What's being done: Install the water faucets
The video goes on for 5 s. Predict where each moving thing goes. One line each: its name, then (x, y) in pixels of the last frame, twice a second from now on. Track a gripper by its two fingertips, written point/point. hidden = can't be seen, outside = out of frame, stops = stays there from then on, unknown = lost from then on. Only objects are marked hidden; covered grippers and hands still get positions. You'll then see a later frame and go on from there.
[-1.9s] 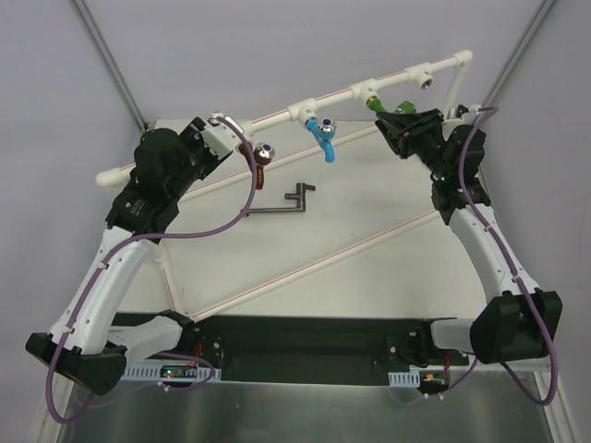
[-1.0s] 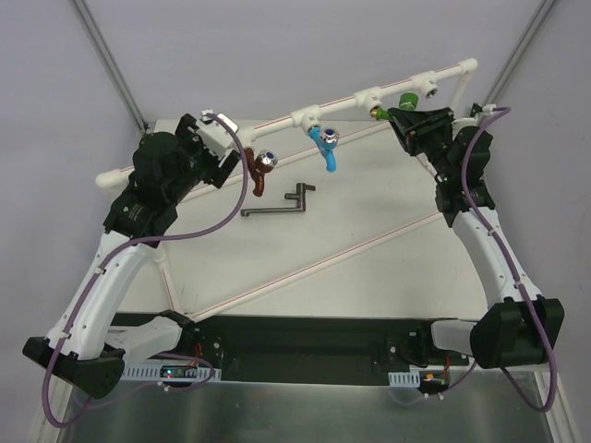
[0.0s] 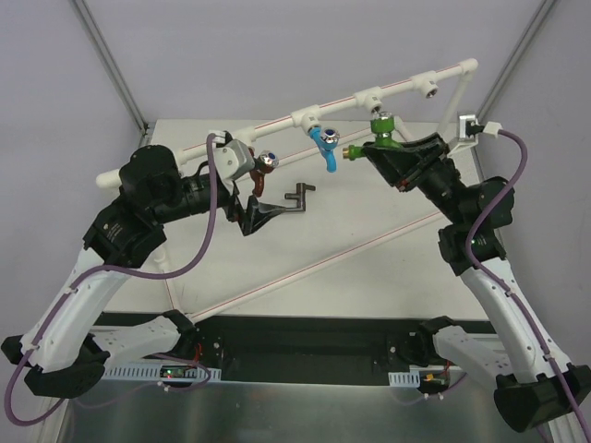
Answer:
green faucet: (375, 141) (328, 170) (316, 170) (310, 176) (308, 181) (309, 186) (308, 189) (324, 185) (376, 167) (405, 157) (408, 147)
robot's left gripper: (266, 162)/(286, 204) (289, 164)/(304, 204) (305, 180)/(309, 190) (297, 187)/(300, 196) (298, 193)/(300, 203) (302, 198)/(304, 207) (301, 200)/(303, 209) (293, 189)/(299, 207) (193, 131)/(233, 162) (179, 126)/(215, 154) (189, 136)/(208, 154)
robot's right gripper: (365, 145)/(367, 142) (318, 178)/(318, 172) (303, 184)/(304, 178) (311, 194)/(312, 169) (315, 199)/(313, 175) (311, 202)/(311, 185) (310, 204)/(309, 197) (315, 200)/(315, 194) (373, 176)/(379, 170) (400, 165)/(408, 162) (401, 159)/(410, 158)

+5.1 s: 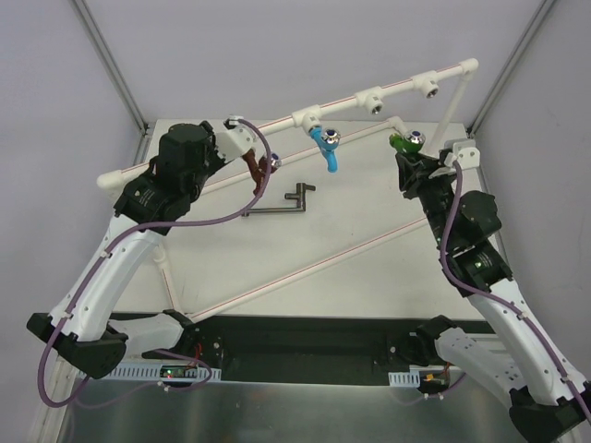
green faucet: (407, 144) (389, 127) (397, 123) (393, 126) (389, 127) (390, 125) (392, 123) (390, 119) (389, 119) stops
robot's right gripper: (401, 152)/(409, 151) (383, 132)/(391, 130) (390, 129)/(398, 126) (389, 132)/(397, 129) (383, 133)/(391, 131) (387, 131)/(394, 128) (387, 127)/(394, 125) (385, 125)/(392, 122) (383, 126)/(390, 123) (383, 127)/(390, 123) (381, 133)/(388, 130)

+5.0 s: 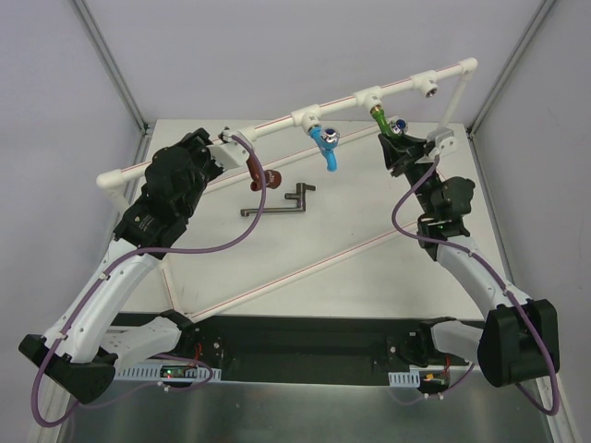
green faucet: (388, 124) (387, 122) (386, 120) (387, 119) (387, 118) (388, 117) (388, 114) stops
robot's right gripper: (381, 133)/(388, 130) (381, 133)/(388, 130) (382, 129)/(389, 125) (382, 128)/(390, 124) (383, 129)/(390, 124) (382, 127)/(389, 124) (381, 123)/(387, 123) (381, 118)/(385, 120) (379, 115)/(381, 118) (378, 112)/(378, 117) (378, 111)/(377, 116)

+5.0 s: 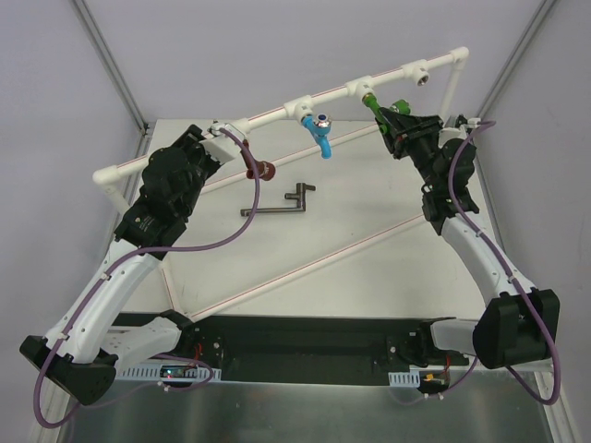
green faucet: (386, 112) (389, 118) (392, 125) (393, 126) (393, 126) (393, 126) (393, 126) (393, 126) (392, 123) (387, 124) (382, 124)
robot's right gripper: (378, 111)/(377, 116) (379, 110)/(375, 122) (379, 107)/(372, 133) (393, 124)/(393, 146) (400, 151)/(438, 140) (392, 162)/(420, 127) (389, 150)/(410, 119) (387, 143)/(403, 118) (389, 131)/(393, 125) (384, 132)/(391, 125) (384, 127)/(391, 125)

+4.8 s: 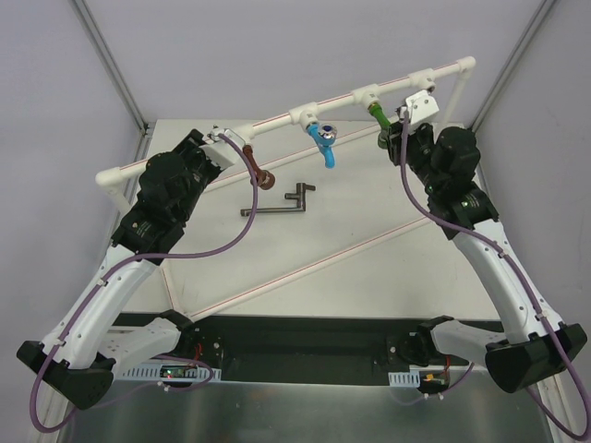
robot's right gripper: (382, 129)/(390, 125) (387, 122)/(391, 124) (385, 114)/(384, 118) (382, 115)/(382, 134) (390, 123)/(402, 136) (390, 135)/(428, 119) (396, 155)/(418, 119) (395, 148)/(403, 112) (395, 140)/(403, 123) (390, 140)/(401, 131) (376, 135)/(381, 137)

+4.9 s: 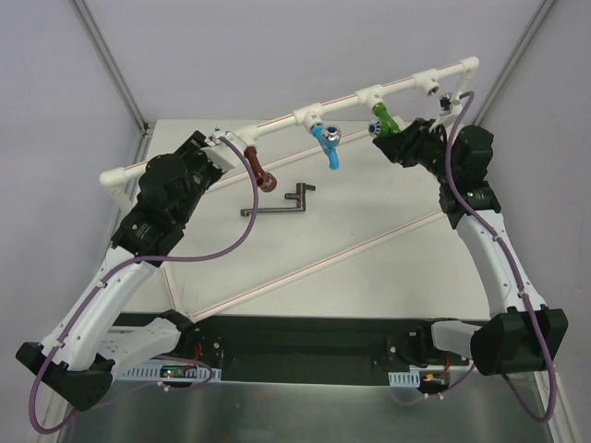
green faucet: (384, 123) (387, 119) (390, 116) (392, 118) (393, 122) (394, 120) (395, 120) (396, 125) stops
robot's right gripper: (377, 138)/(384, 138) (376, 125)/(374, 129) (382, 124)/(379, 136) (392, 124)/(405, 132) (388, 119)/(417, 116) (383, 122)/(399, 125) (385, 119)/(387, 123) (387, 110)/(386, 131) (405, 132)/(431, 139) (386, 158)/(418, 127) (387, 145)/(408, 113)

